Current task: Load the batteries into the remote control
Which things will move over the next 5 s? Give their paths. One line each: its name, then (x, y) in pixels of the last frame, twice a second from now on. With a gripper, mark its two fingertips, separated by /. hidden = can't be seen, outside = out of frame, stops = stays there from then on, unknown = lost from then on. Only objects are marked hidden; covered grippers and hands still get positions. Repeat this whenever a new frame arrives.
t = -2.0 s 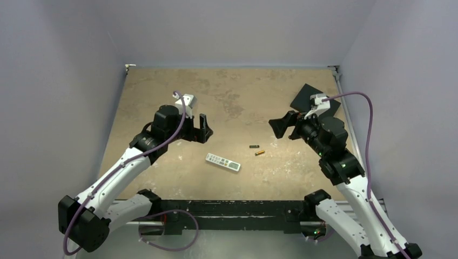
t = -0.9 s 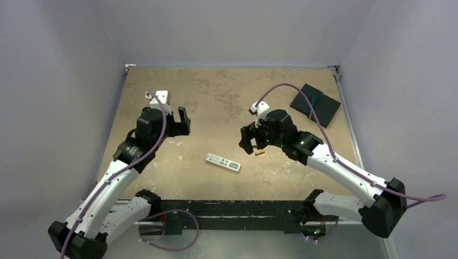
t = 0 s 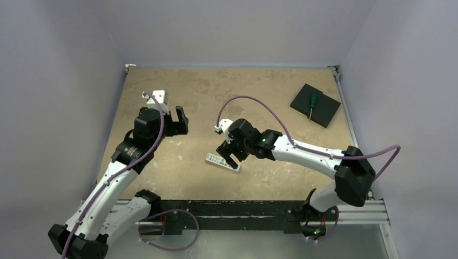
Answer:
white remote control: (223, 162) (223, 162) (223, 162) (223, 162) (223, 162) (223, 160) (224, 161) (223, 160) (225, 158) (226, 156) (222, 151)
robot's left gripper: (164, 119)/(187, 119) (163, 119)/(186, 119) (162, 119)/(186, 118) (162, 119)/(186, 118) (162, 119)/(186, 118) (162, 119)/(186, 118) (163, 119)/(186, 118) (175, 121)/(196, 123) (197, 135)/(212, 139) (211, 141)/(219, 145) (216, 143)/(219, 145)
robot's right gripper: (228, 162)/(239, 147) (227, 167)/(236, 154) (228, 168)/(236, 157) (229, 168)/(235, 160) (229, 168)/(234, 161) (229, 169)/(234, 162) (231, 171)/(236, 165) (228, 172)/(233, 165) (234, 165)/(239, 159) (233, 169)/(236, 164) (226, 163)/(227, 159)

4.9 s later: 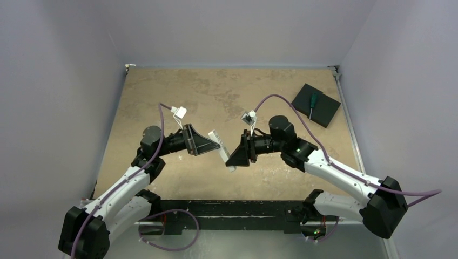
white remote control: (223, 151) (220, 148) (219, 142) (218, 140) (218, 140) (218, 141) (218, 143) (219, 146) (221, 152) (220, 158) (220, 165)
robot's left gripper: (216, 143)/(219, 145) (218, 141)/(216, 142) (219, 140)/(216, 141) (219, 139)/(217, 139) (220, 139)/(219, 138) (219, 138)/(219, 138) (220, 140)/(220, 140) (221, 146)/(221, 146) (223, 150)/(223, 151) (222, 156)/(222, 159) (222, 162)/(222, 165)
robot's right gripper: (226, 163)/(228, 159) (223, 160)/(224, 158) (221, 154)/(222, 153) (220, 152)/(221, 150) (218, 152)/(220, 151) (218, 152)/(220, 151) (219, 156)/(223, 153) (223, 155)/(231, 148) (225, 152)/(233, 142) (225, 151)/(232, 139) (223, 152)/(229, 141)

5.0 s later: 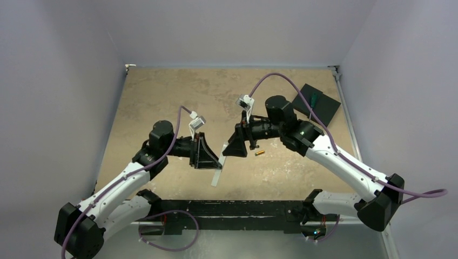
white remote control: (220, 165) (220, 167) (220, 167) (222, 165) (225, 163) (228, 158) (234, 150) (239, 134) (236, 125) (229, 123) (227, 127)
robot's left gripper: (222, 163)/(222, 166) (222, 165)/(222, 168) (222, 165)/(221, 169) (221, 165)/(221, 169) (222, 159)/(224, 164) (221, 148)/(227, 153) (218, 142)/(227, 144) (215, 141)/(222, 139) (217, 142)/(220, 136) (216, 141)/(215, 134) (216, 137)/(213, 130)
robot's right gripper: (223, 152)/(229, 141) (223, 154)/(227, 144) (223, 153)/(224, 148) (223, 154)/(224, 149) (225, 150)/(227, 145) (230, 147)/(233, 142) (239, 139)/(244, 134) (245, 125)/(252, 121) (246, 120)/(253, 116) (237, 121)/(244, 116) (235, 128)/(242, 121)

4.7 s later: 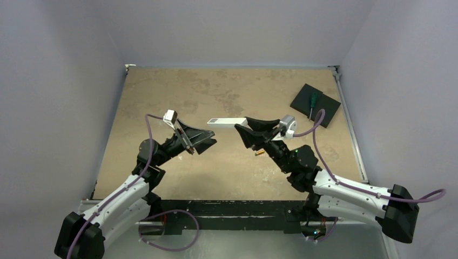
white remote control: (228, 123) (225, 130) (223, 137) (223, 144) (223, 146) (223, 147) (224, 147) (226, 147) (226, 147) (224, 146) (222, 144)
white battery cover: hidden hidden (235, 138) (235, 146) (235, 149) (235, 150) (236, 150) (238, 150) (238, 150) (235, 148) (232, 146)
robot's left gripper: (216, 139)/(213, 132) (217, 136)/(213, 129) (218, 136)/(213, 130) (219, 141)/(214, 138) (218, 144)/(214, 143) (217, 145)/(215, 144) (218, 145)/(217, 144) (220, 145)/(219, 144) (221, 145)/(221, 145) (219, 145)/(220, 145) (215, 141)/(216, 141)
robot's right gripper: (236, 124)/(243, 118) (234, 133)/(240, 126) (234, 142)/(239, 133) (234, 151)/(239, 140) (235, 154)/(240, 143) (235, 155)/(239, 144) (231, 157)/(239, 139) (226, 159)/(234, 139) (229, 151)/(242, 135) (234, 143)/(249, 133) (236, 142)/(249, 137)

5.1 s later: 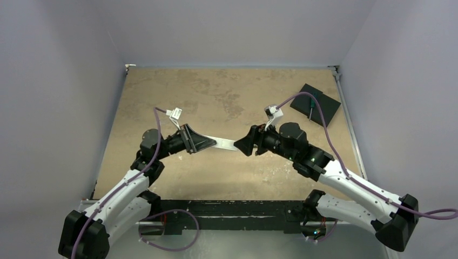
white battery cover: (232, 145) (231, 145) (231, 144) (231, 145) (231, 145) (232, 145) (233, 145) (235, 145) (237, 144) (243, 138) (255, 131)
robot's right gripper: (235, 143)/(247, 138) (232, 145)/(242, 142) (232, 143)/(240, 141) (232, 144)/(238, 142) (234, 144)/(238, 143) (236, 145)/(239, 144) (238, 145)/(240, 144) (239, 146)/(239, 146) (241, 144)/(242, 144) (245, 138)/(245, 138) (256, 129)/(256, 129)

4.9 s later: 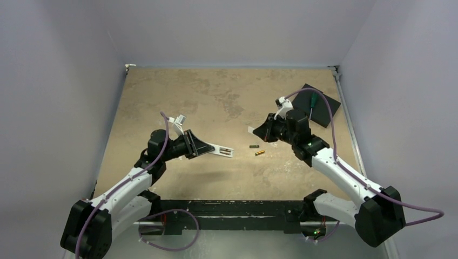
white battery cover: (253, 131) (263, 131) (265, 134) (268, 137) (268, 137) (269, 139) (269, 139) (269, 139) hidden hidden (269, 139)
robot's left gripper: (212, 148)/(214, 147) (212, 149)/(214, 149) (212, 150)/(214, 149) (212, 150)/(214, 149) (212, 150)/(214, 150) (212, 151)/(213, 150) (212, 151)/(213, 151) (212, 152)/(214, 151) (213, 151)/(215, 150) (217, 154)/(218, 153) (219, 155)/(220, 154)
robot's right gripper: (255, 131)/(255, 131) (263, 131)/(263, 131) (269, 134)/(269, 134) (270, 136)/(270, 136) (270, 136)/(272, 138) (272, 136)/(277, 140) (275, 135)/(281, 138) (269, 136)/(275, 137) (257, 134)/(265, 133) (240, 142)/(248, 136) (228, 158)/(233, 146)

